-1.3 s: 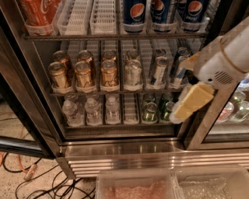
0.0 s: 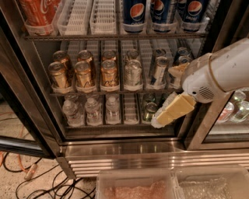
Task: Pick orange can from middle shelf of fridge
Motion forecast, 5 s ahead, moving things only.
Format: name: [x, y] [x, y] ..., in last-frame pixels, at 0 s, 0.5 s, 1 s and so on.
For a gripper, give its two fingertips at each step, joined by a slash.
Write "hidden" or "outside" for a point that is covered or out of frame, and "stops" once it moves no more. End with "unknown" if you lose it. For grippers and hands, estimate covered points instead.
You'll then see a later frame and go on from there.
robot gripper: [154, 124]/[168, 70] [136, 132]/[152, 83] [120, 136]/[141, 95] [110, 129]/[138, 94] [105, 125]/[136, 93] [100, 122]/[133, 92] [91, 121]/[126, 91] [90, 119]/[126, 90] [90, 117]/[127, 89] [89, 115]/[128, 88] [86, 112]/[125, 84]

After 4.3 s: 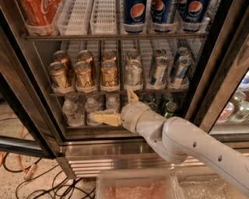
robot gripper: [90, 116]/[128, 89] [87, 113]/[126, 85] [86, 109]/[125, 83] [87, 105]/[126, 81] [88, 100]/[127, 79] [91, 94]/[124, 77] [94, 89]/[120, 75] [94, 87]/[122, 73] [95, 82]/[120, 71] [97, 77]/[118, 69] [98, 75]/[117, 69]

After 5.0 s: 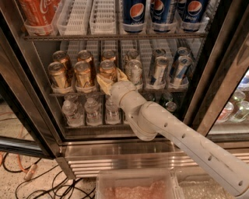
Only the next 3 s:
orange can: [109, 74] [109, 74] [108, 72] [108, 67] [112, 69] [118, 74] [124, 80]
robot gripper: [98, 75]/[117, 69] [98, 75]/[117, 69] [97, 73]/[117, 67] [97, 68]/[117, 62] [101, 71]/[122, 64] [107, 77]/[129, 70] [113, 84]/[135, 76]

